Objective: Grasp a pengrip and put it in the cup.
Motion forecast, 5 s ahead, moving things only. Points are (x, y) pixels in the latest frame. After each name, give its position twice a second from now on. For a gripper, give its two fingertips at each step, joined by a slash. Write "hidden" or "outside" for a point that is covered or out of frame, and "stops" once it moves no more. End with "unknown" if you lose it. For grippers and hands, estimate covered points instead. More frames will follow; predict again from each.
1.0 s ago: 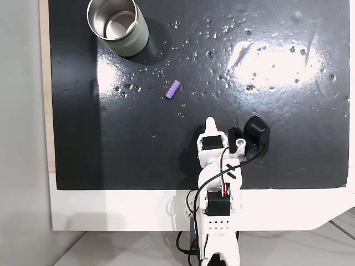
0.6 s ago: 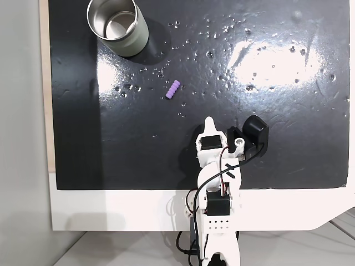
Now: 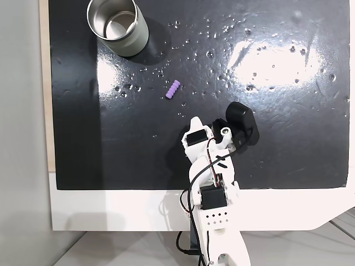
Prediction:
gripper: (199, 118)/(199, 118) (188, 106)/(188, 106) (176, 100)/(175, 98) (178, 94)/(165, 79) (183, 90)/(170, 77) (180, 93)/(179, 93) (164, 75)/(163, 75) (125, 35)/(125, 34) (118, 14)/(118, 13) (107, 11)/(107, 11) (107, 12)/outside

